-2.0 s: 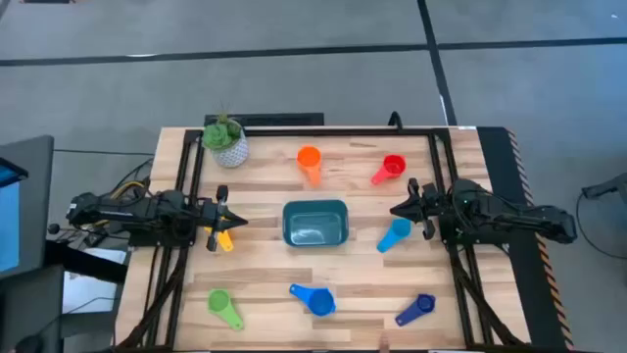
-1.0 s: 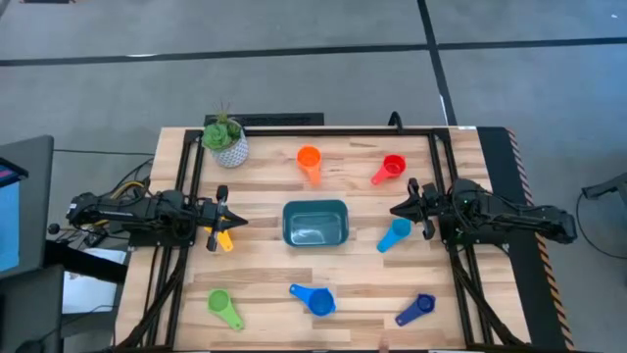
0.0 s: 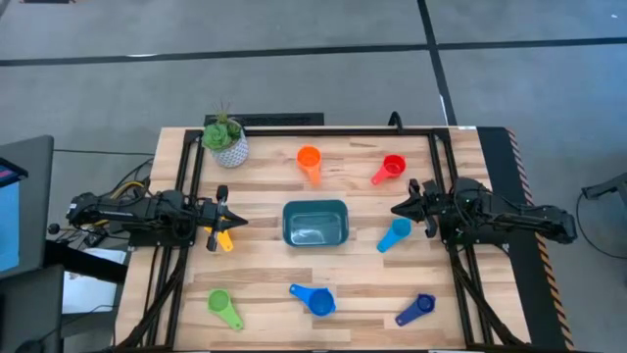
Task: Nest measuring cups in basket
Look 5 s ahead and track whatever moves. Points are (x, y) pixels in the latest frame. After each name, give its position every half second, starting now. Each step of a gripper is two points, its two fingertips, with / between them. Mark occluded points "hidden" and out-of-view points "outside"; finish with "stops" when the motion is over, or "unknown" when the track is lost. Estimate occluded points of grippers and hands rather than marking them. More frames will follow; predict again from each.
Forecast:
red measuring cup: (390, 169) (390, 169) (390, 169) (390, 169) (390, 169) (390, 169) (390, 169) (390, 169) (390, 169) (381, 163) (342, 148)
robot's left gripper: (248, 222)/(248, 222) (248, 209)/(248, 209) (233, 171)/(233, 171) (238, 177)/(238, 177) (238, 178)/(238, 178) (240, 186)/(240, 186) (241, 182)/(242, 182) (238, 175)/(241, 178) stops
robot's right gripper: (393, 212)/(392, 209) (391, 199)/(391, 197) (401, 164)/(403, 163) (400, 162)/(402, 162) (394, 164)/(396, 163) (389, 173)/(390, 172) (396, 165)/(401, 163) (402, 163)/(415, 163) (399, 165)/(407, 164) (390, 156)/(391, 156) (347, 129)/(347, 129)

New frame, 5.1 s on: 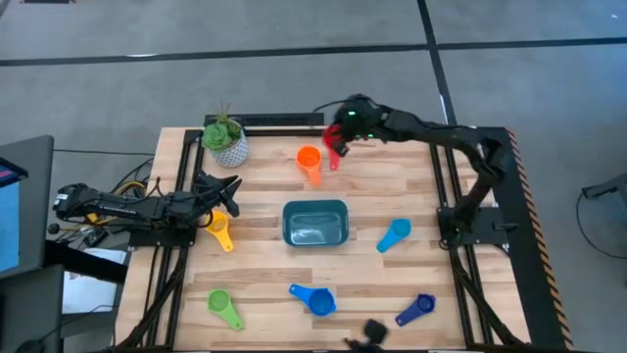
red measuring cup: (333, 144) (312, 154) (308, 158) stops
robot's left gripper: (238, 176)/(242, 179) (239, 181)/(242, 184) (238, 180)/(241, 183) (238, 180)/(241, 183) (242, 183)/(244, 186) (250, 203)/(251, 204) (273, 225)/(274, 228) (285, 230)/(287, 238) (239, 207)/(243, 214) (211, 200)/(216, 205) (209, 209)/(214, 213)
robot's right gripper: (335, 130)/(335, 129) (308, 139)/(308, 139) (307, 144)/(308, 142) (306, 147)/(310, 138) (303, 155)/(307, 145) (315, 183)/(319, 174) (316, 198)/(320, 189) (330, 204)/(335, 197) (341, 206)/(347, 200) (343, 216)/(348, 209) (341, 208)/(347, 202)

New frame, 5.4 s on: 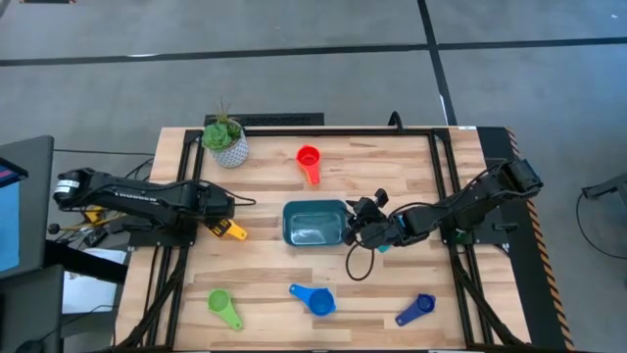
yellow measuring cup: (226, 227) (237, 229) (245, 227) (250, 221) (255, 215) (263, 215) (268, 214) (273, 202) (291, 199) (309, 194) (307, 195)
robot's left gripper: (208, 214)/(213, 218) (225, 215)/(226, 217) (234, 213)/(235, 214) (245, 205)/(245, 206) (242, 207)/(242, 207) (249, 206)/(250, 206) (255, 206)/(255, 206) (259, 195)/(259, 196) (273, 192)/(273, 192) (295, 187)/(295, 187) (294, 189)/(294, 189)
robot's right gripper: (341, 208)/(346, 202) (340, 209)/(346, 202) (336, 212)/(341, 205) (325, 216)/(328, 209) (312, 216)/(314, 209) (311, 219)/(313, 209) (310, 219)/(313, 205) (310, 211)/(313, 198) (308, 187)/(312, 173) (307, 198)/(308, 185) (301, 190)/(302, 180)

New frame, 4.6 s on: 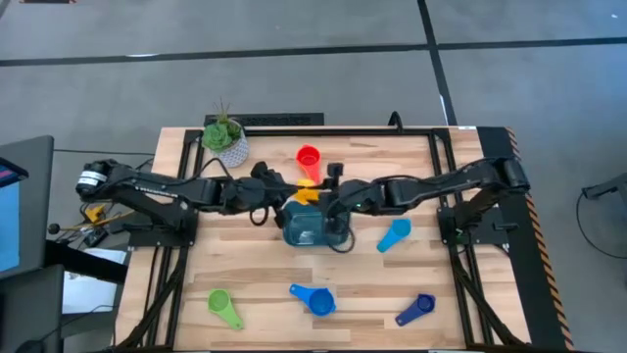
yellow measuring cup: (312, 193) (306, 195) (306, 180) (309, 158) stops
robot's left gripper: (297, 188)/(297, 188) (293, 188)/(293, 188) (288, 175)/(290, 177) (268, 161)/(274, 167) (266, 163)/(272, 170) (263, 165)/(268, 171) (263, 166)/(269, 173) (264, 169)/(270, 175) (258, 178)/(263, 185) (263, 198)/(268, 205) (279, 220)/(282, 227)
robot's right gripper: (306, 199)/(307, 186) (301, 189)/(301, 181) (303, 169)/(304, 168) (317, 143)/(317, 143) (312, 150)/(312, 150) (315, 151)/(318, 150) (315, 149)/(320, 148) (312, 151)/(318, 149) (305, 171)/(310, 167) (334, 185)/(339, 179) (347, 222)/(350, 217)

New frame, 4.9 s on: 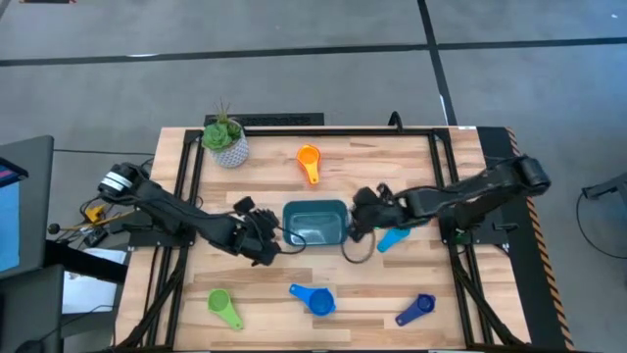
bright blue measuring cup: (315, 299) (315, 299) (315, 299) (315, 299) (314, 299) (313, 299) (310, 298) (305, 295) (299, 291) (284, 277) (276, 257)
dark teal basket: (315, 223) (325, 225) (325, 225) (325, 225) (326, 225) (327, 226) (328, 229) (329, 233) stops
robot's left gripper: (273, 215)/(277, 223) (295, 237)/(296, 245) (298, 245)/(299, 255) (317, 274)/(315, 284) (324, 284)/(322, 293) (323, 281)/(321, 289) (319, 284)/(318, 289) (315, 282)/(315, 283) (305, 279)/(305, 279) (287, 262)/(287, 262) (276, 244)/(276, 244)
robot's right gripper: (349, 212)/(352, 207) (347, 247)/(352, 240) (355, 261)/(359, 253) (359, 267)/(362, 259) (361, 265)/(365, 256) (362, 265)/(365, 256) (362, 265)/(365, 256) (362, 264)/(365, 257) (355, 257)/(358, 250) (345, 246)/(348, 239) (345, 246)/(348, 239)

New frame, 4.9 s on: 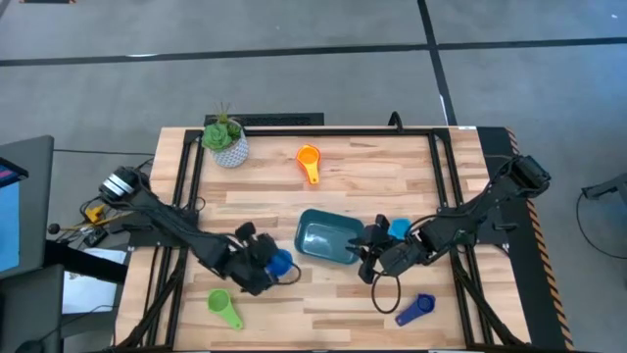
bright blue measuring cup: (275, 265) (279, 226) (293, 189) (301, 182) (305, 175) (311, 171) (312, 172) (310, 172) (312, 159) (309, 156) (314, 153)
robot's left gripper: (277, 250)/(277, 250) (279, 212)/(280, 212) (289, 175)/(290, 175) (295, 170)/(296, 170) (298, 161)/(299, 161) (305, 162)/(305, 162) (305, 163)/(306, 163) (295, 160)/(298, 162) (287, 157)/(292, 160) (282, 157)/(287, 160) (281, 156)/(286, 158)
robot's right gripper: (346, 248)/(348, 241) (342, 233)/(346, 226) (340, 196)/(348, 188) (323, 190)/(331, 177) (313, 202)/(321, 191) (301, 195)/(308, 185) (303, 186)/(303, 186) (304, 195)/(304, 194) (316, 178)/(316, 178) (314, 171)/(314, 171) (320, 164)/(321, 164)

